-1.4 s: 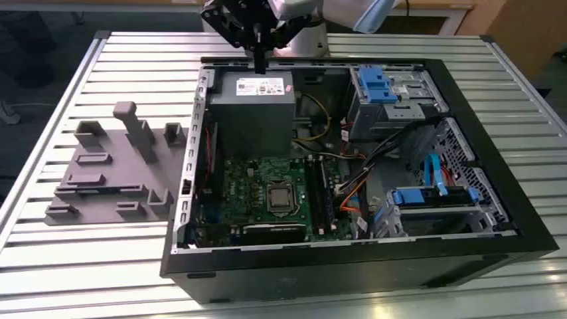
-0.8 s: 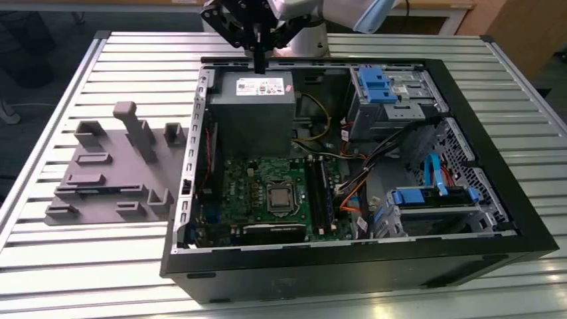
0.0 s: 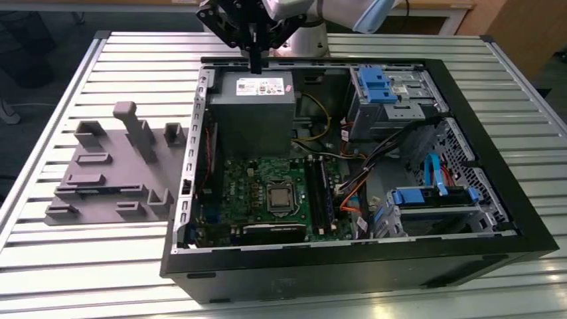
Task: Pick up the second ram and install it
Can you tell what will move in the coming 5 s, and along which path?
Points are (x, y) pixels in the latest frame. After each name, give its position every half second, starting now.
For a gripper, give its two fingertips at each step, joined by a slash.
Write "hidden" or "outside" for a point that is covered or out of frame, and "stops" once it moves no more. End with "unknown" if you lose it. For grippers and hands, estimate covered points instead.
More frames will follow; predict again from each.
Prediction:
gripper: (256, 72)/(256, 72) (253, 72)/(253, 72) (248, 72)/(248, 72) (240, 72)/(240, 72) (231, 72)/(231, 72) (221, 72)/(221, 72) (210, 73)/(209, 73) (205, 73)/(205, 73) (200, 73)/(200, 73) (185, 75)/(185, 75) (171, 80)/(170, 80)

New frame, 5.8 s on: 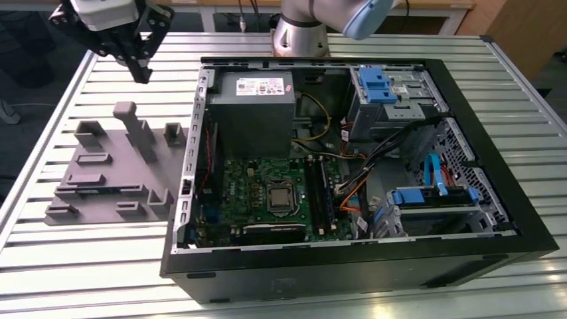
gripper: (143, 81)/(142, 81) (134, 81)/(134, 81) (126, 81)/(125, 81) (108, 83)/(107, 83) (93, 89)/(93, 89) (76, 93)/(76, 93) (57, 94)/(57, 94) (54, 94)/(53, 94) stops

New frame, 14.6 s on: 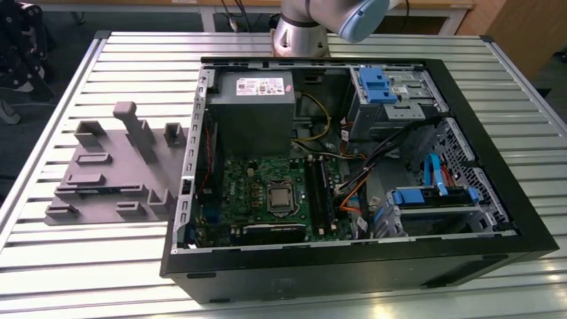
gripper: (43, 100)/(43, 101) (48, 94)/(37, 108) (52, 89)/(34, 113) (54, 93)/(34, 120) (52, 98)/(32, 126) (51, 105)/(35, 127) (52, 108)/(36, 131) (52, 114)/(40, 132) (54, 118)/(42, 136) (55, 124)/(46, 138) (56, 128)/(48, 142)

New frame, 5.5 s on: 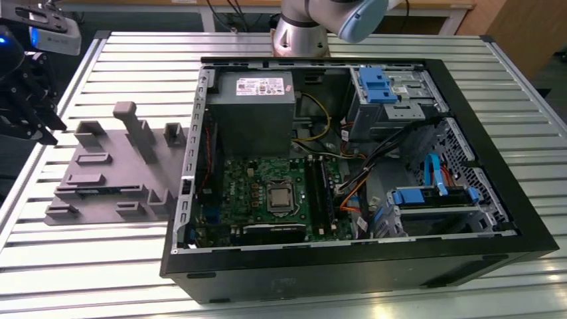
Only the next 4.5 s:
gripper: (58, 131)/(50, 144) (58, 132)/(50, 146) (58, 132)/(50, 146) (58, 133)/(50, 146) (59, 134)/(52, 147) (61, 137)/(54, 151) (64, 142)/(57, 155) (65, 146)/(59, 159) (66, 148)/(59, 162) (68, 149)/(60, 166)

